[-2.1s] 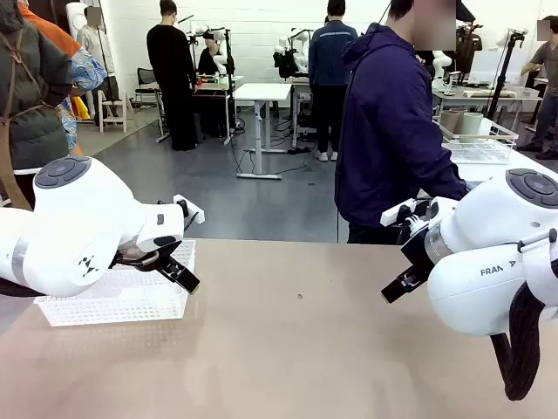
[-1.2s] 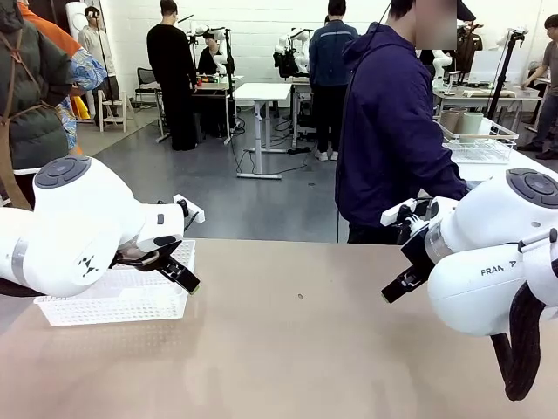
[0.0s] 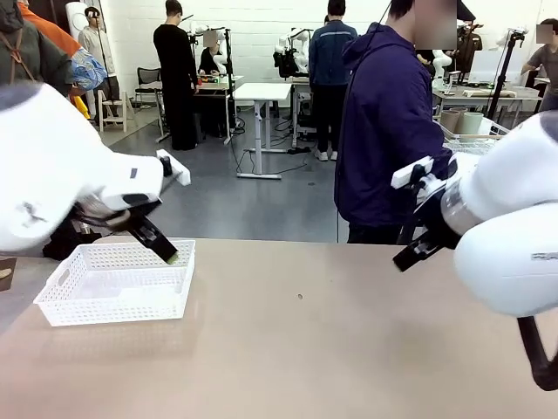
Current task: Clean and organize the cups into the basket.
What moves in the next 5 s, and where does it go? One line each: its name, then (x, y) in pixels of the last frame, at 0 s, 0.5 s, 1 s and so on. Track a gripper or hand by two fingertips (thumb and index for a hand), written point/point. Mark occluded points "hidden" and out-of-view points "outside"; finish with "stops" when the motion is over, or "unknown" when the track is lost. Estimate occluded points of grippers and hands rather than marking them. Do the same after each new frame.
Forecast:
green cup: (471, 127) hidden hidden hidden hidden (478, 118) (486, 106) (476, 120) hidden hidden hidden
blue cloth: hidden (484, 131) (480, 129) (476, 127) (479, 130) (485, 132) (494, 128) (473, 141) (464, 143) (463, 143) (468, 142)
hand on the left: outside outside outside (498, 116)/(508, 112) (492, 118)/(504, 117) (489, 118)/(504, 119) (497, 113)/(513, 115) (480, 129)/(495, 133) outside outside (470, 113)/(478, 117)
hand on the right: outside outside outside outside outside (472, 109)/(481, 101) (477, 95)/(491, 88) (459, 118)/(469, 111) outside outside outside
robot's left gripper: (174, 260)/(148, 236) (134, 248)/(107, 217) (149, 248)/(124, 224) (115, 200)/(114, 218) (44, 159)/(52, 203) outside/(4, 203) outside outside stops
robot's right gripper: (431, 247)/(397, 268) (475, 236)/(431, 260) (454, 243)/(415, 262) (484, 234)/(483, 226) outside outside outside stops

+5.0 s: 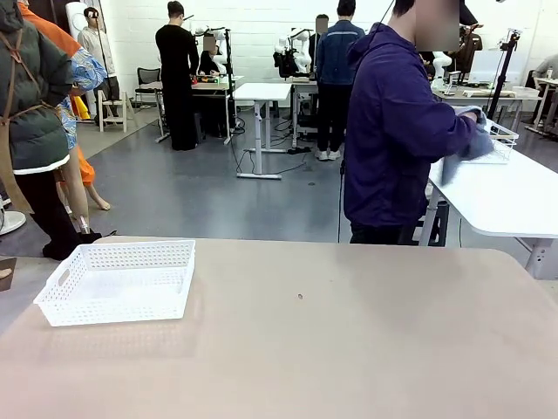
green cup: hidden hidden hidden (490, 134) (488, 127) (482, 118) (476, 123) (480, 156) (465, 223) (433, 292) (434, 299)
blue cloth: (468, 142) (475, 129) (480, 129) (480, 149) (476, 146) (490, 148) (504, 166) (512, 188) stops
hand on the left: (470, 113)/(478, 117) (474, 116)/(488, 119) (478, 121)/(495, 124) (483, 129)/(498, 136) (479, 130)/(495, 136) (489, 138)/(502, 145) (494, 155)/(498, 163) (479, 170)/(483, 182) (453, 227)/(459, 246) (415, 278)/(408, 306) (449, 246)/(443, 265)
hand on the right: outside outside outside (480, 122)/(491, 115) (496, 128)/(508, 130) (467, 116)/(478, 104) (465, 118)/(478, 116) (479, 142)/(499, 154) (497, 166)/(515, 167) (504, 171)/(520, 166) (504, 172)/(523, 170)

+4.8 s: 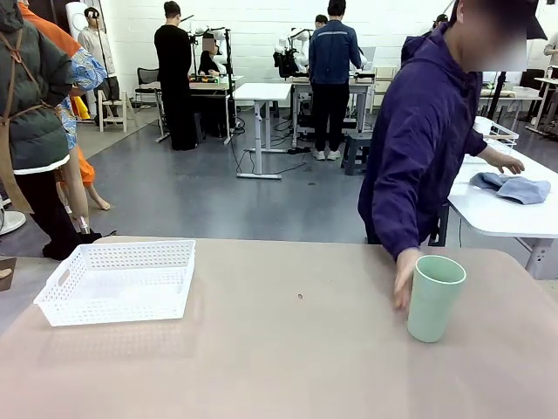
blue cloth: (512, 188) (512, 188) (509, 179) hidden hidden (501, 89) (494, 114) (489, 136) (495, 128) (491, 123) (483, 128)
hand on the left: (418, 273)/(402, 301) (495, 206)/(504, 212) (507, 172)/(514, 174) outside outside outside outside (478, 118)/(488, 123) (485, 125)/(497, 128) outside outside
hand on the right: (504, 172)/(523, 170) outside (477, 134)/(486, 133) outside outside outside outside outside (466, 116)/(474, 116) outside outside
robot's left gripper: outside outside outside (12, 181)/outside (13, 197)/outside (16, 202)/outside (23, 221)/outside (61, 230)/(14, 230) (70, 241)/(24, 239) (70, 241)/(25, 239) (73, 252)/(29, 249)
robot's right gripper: outside outside outside outside (549, 266)/(553, 290) (552, 265)/(556, 289) (542, 265)/(546, 291) (532, 276)/(535, 303) (527, 281)/(530, 307) (527, 281)/(531, 307) (511, 288)/(515, 315)

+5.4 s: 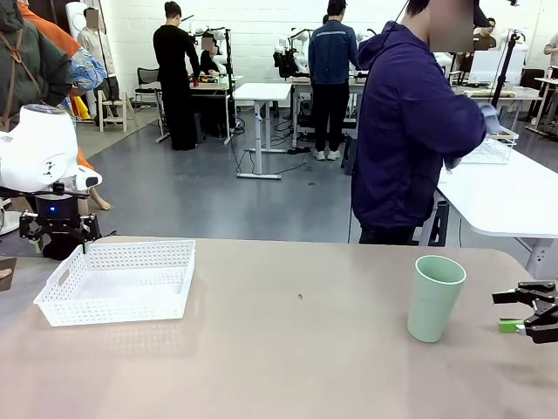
brown cup: hidden hidden hidden (487, 121) (483, 115) (487, 110) hidden hidden hidden hidden hidden
blue cloth: (476, 132) (494, 114) (490, 123) (493, 148) (473, 139) (478, 136) (480, 130) (483, 124) (486, 118) (481, 117) (477, 116)
hand on the left: outside (481, 111)/(498, 113) (481, 113)/(499, 120) (482, 126)/(498, 137) (477, 125)/(487, 133) (474, 127)/(485, 132) outside outside outside outside outside
hand on the right: outside outside (470, 101)/(480, 93) (493, 111)/(511, 111) (500, 115)/(516, 109) (496, 119)/(510, 108) outside outside outside outside outside
robot's left gripper: (83, 252)/(41, 251) (88, 253)/(47, 253) (91, 253)/(50, 253) (91, 253)/(50, 254) (90, 258)/(49, 256) (93, 259)/(54, 255) (93, 260)/(54, 256) (92, 261)/(54, 256) (93, 264)/(55, 259) (95, 266)/(58, 261) (82, 267)/(72, 265)
robot's right gripper: (493, 301)/(497, 326) (466, 300)/(470, 325) (447, 294)/(453, 321) (443, 295)/(449, 323) (441, 297)/(449, 326) (436, 299)/(445, 331) (436, 302)/(445, 333) (435, 300)/(441, 329) (426, 298)/(431, 328) (419, 296)/(423, 324) (413, 298)/(417, 322)

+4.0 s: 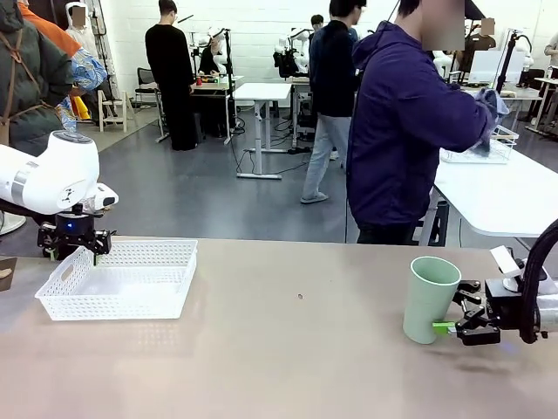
white plastic basket: (120, 280) (119, 279) (117, 278) (115, 277) (114, 275) (118, 274) (154, 268) (197, 272) (228, 282) (256, 293) (285, 304)
green cup: (430, 299) (429, 299) (428, 298) (427, 297) (427, 297) (432, 295) (470, 254) (489, 234) stops
brown cup: hidden hidden hidden hidden (476, 134) (495, 113) (500, 99) (505, 111) (500, 118) (493, 122) (485, 127)
blue cloth: (486, 118) (481, 117) (477, 116) (473, 115) (477, 160) (485, 138) (480, 131) (481, 137) (481, 140) (481, 143) (480, 145)
hand on the left: outside outside outside (480, 108)/(489, 108) (483, 137)/(491, 145) (480, 127)/(493, 133) (476, 126)/(490, 127) (473, 131)/(486, 132) (475, 132)/(487, 135) (479, 132)/(489, 136) (482, 133)/(491, 138)
hand on the right: outside outside outside outside (478, 123)/(492, 123) (499, 109)/(516, 103) (491, 99)/(515, 105) (502, 105)/(523, 105) (499, 110)/(518, 108) (490, 115)/(510, 113) (482, 120)/(501, 118)
robot's left gripper: (93, 264)/(55, 259) (95, 266)/(58, 261) (82, 267)/(72, 265) (82, 266)/(71, 264) (78, 263)/(74, 263) (78, 263)/(74, 263) (99, 258)/(95, 258) (141, 258)/(138, 258) (178, 263)/(175, 263) (206, 272)/(203, 271) (234, 279)/(231, 278)
robot's right gripper: (426, 298)/(431, 328) (419, 296)/(423, 324) (413, 298)/(417, 322) (410, 308)/(411, 312) (413, 302)/(416, 319) (416, 298)/(420, 321) (451, 257)/(454, 280) (475, 229)/(477, 251) (469, 238)/(472, 260) stops

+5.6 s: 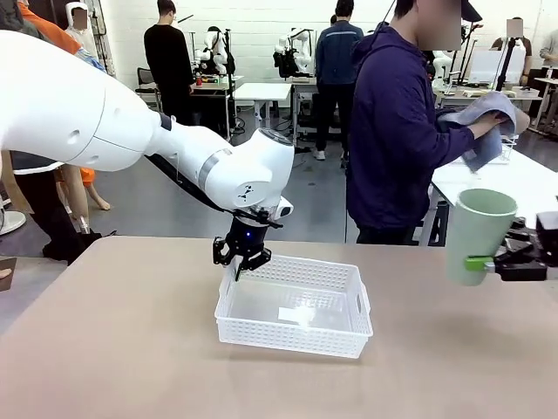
green cup: (479, 236) (390, 216) (336, 239) (322, 277) (319, 299) (317, 318) stops
brown cup: (507, 119) hidden hidden hidden hidden hidden hidden (489, 132) (481, 134) (477, 137) (479, 139)
blue cloth: (479, 127) hidden hidden (478, 147) (476, 150) (477, 158) (474, 139) (478, 144) (476, 155) (478, 163) (487, 174)
hand on the left: (493, 113)/(508, 118) outside outside outside outside outside outside (493, 135)/(501, 145) (491, 135)/(500, 143) (489, 137)/(497, 144) (488, 140)/(494, 148)
hand on the right: (513, 119)/(527, 121) outside outside outside outside outside outside (486, 121)/(502, 123) (474, 123)/(488, 123) outside outside
robot's right gripper: (462, 238)/(466, 262) (378, 203)/(381, 226) (339, 250)/(344, 272) (330, 283)/(334, 304) (325, 299)/(331, 322) (325, 297)/(331, 322) (336, 257)/(344, 282) (447, 211)/(460, 238) (541, 240)/outside outside outside

